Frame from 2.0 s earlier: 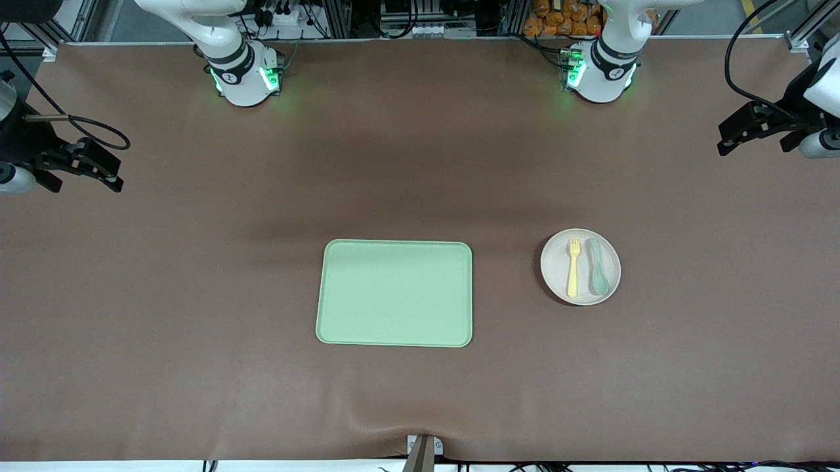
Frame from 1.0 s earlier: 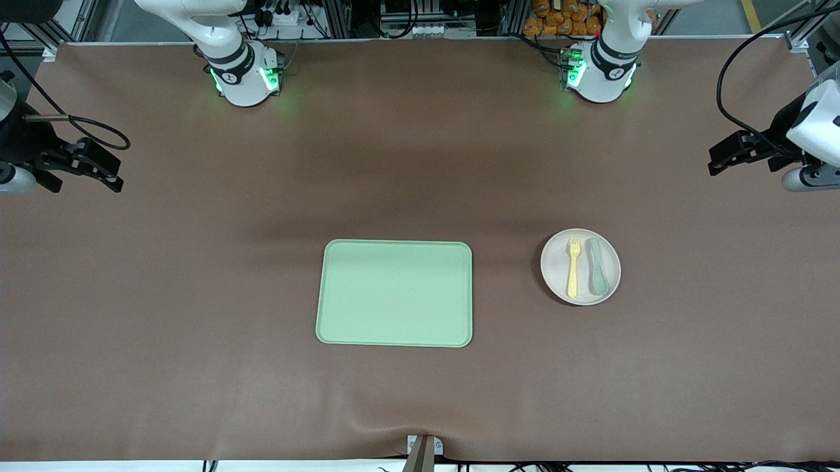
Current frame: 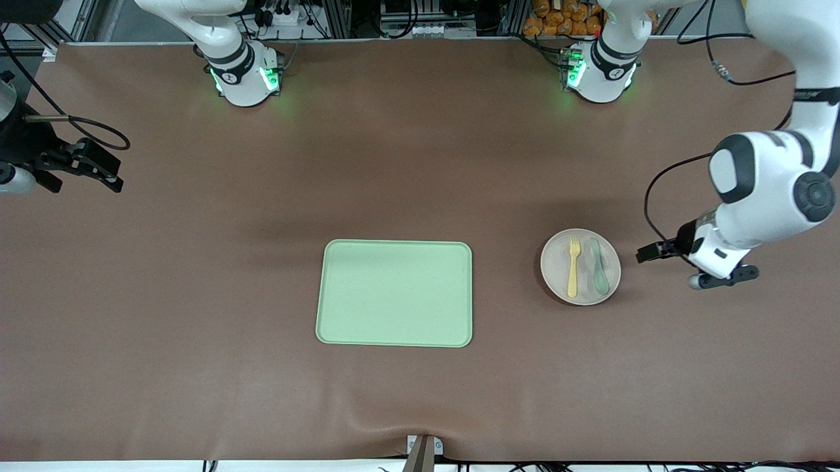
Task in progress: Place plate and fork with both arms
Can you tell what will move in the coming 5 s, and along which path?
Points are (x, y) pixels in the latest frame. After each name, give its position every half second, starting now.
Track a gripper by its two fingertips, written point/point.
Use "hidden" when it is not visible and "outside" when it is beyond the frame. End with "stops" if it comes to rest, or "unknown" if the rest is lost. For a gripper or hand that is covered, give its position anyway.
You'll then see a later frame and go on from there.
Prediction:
round beige plate: (580, 266) (580, 266) (580, 266) (580, 266) (580, 267) (574, 271) (540, 284) (486, 287) (447, 290) (433, 294) (419, 298)
yellow fork: (574, 266) (574, 266) (574, 266) (574, 266) (573, 267) (567, 272) (533, 285) (481, 287) (442, 290) (429, 294) (416, 299)
pale green spoon: (597, 267) (597, 267) (597, 267) (597, 267) (597, 268) (592, 273) (561, 286) (507, 289) (466, 291) (452, 292) (438, 293)
robot's left gripper: (638, 260)/(672, 253) (614, 265)/(635, 260) (605, 264)/(623, 260) (609, 262)/(625, 258) (610, 260)/(618, 258) (611, 262)/(612, 262) (583, 282)/(585, 282) (526, 284)/(528, 284) (476, 286)/(478, 286) (451, 287)/(452, 287) (443, 286)/(454, 284)

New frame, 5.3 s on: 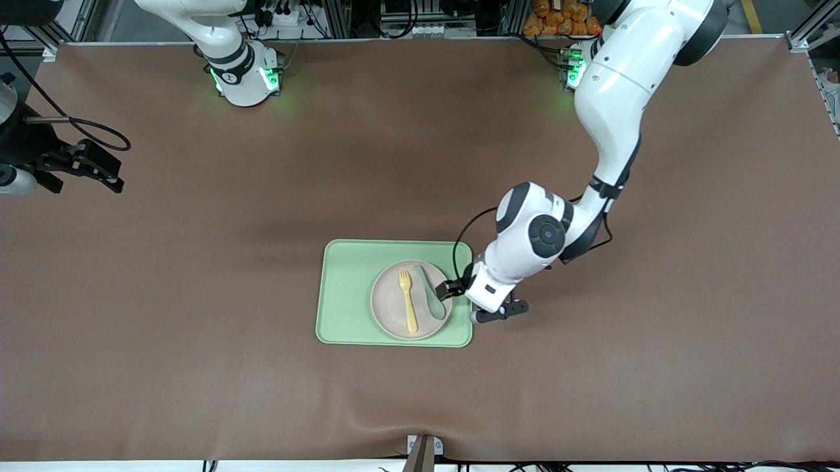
robot's left gripper: (441, 297)/(466, 291) (537, 292)/(575, 279) (673, 269)/(714, 251) (741, 246)/(791, 230) (751, 210)/(805, 197) (749, 190)/(806, 181) (739, 179)/(795, 172) (743, 180)/(798, 172) (747, 181)/(803, 173) stops
robot's right gripper: (64, 189)/(120, 188) (91, 193)/(144, 191) (131, 218)/(181, 213) (188, 263)/(234, 255) (248, 291)/(290, 285) (331, 296)/(370, 295) (370, 304)/(401, 304) (375, 304)/(402, 304) (387, 295)/(409, 295) (390, 294)/(409, 293) (394, 291)/(411, 290)

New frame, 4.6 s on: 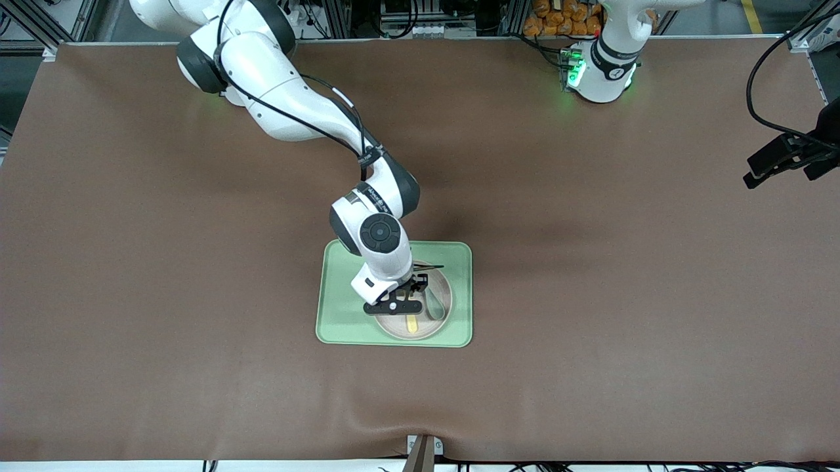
yellow fork: (408, 302) (408, 302) (407, 302) (396, 310) (365, 319) (358, 304) (354, 298) stops
robot's right gripper: (390, 293)/(410, 293) (396, 290)/(410, 289) (397, 289)/(408, 289) (387, 296)/(398, 297) (358, 303)/(369, 304) (350, 288)/(360, 289) (345, 284)/(355, 284) (335, 283)/(359, 284) (292, 291)/(329, 297) (220, 270)/(263, 279) (155, 230)/(205, 236)

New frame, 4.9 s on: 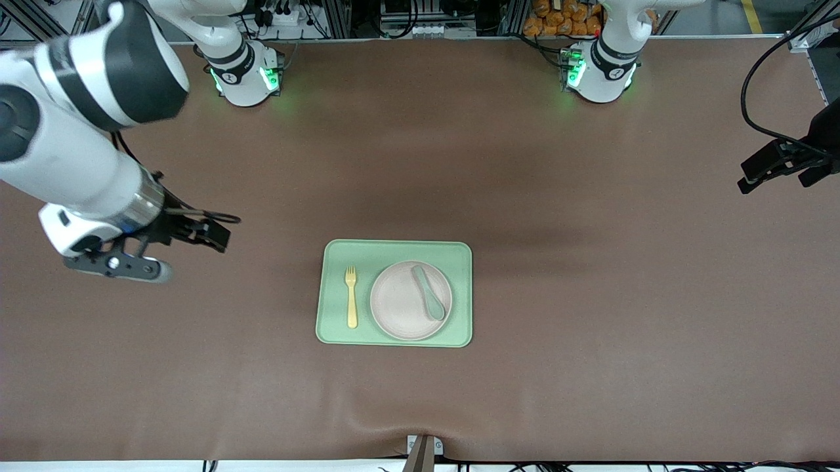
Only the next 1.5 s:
robot's left gripper: (744, 189)/(799, 182) (738, 183)/(794, 177) (735, 177)/(790, 171) (716, 169)/(772, 166)
robot's right gripper: (170, 239)/(220, 246) (98, 191)/(151, 194) (105, 177)/(157, 179) (101, 191)/(154, 190)

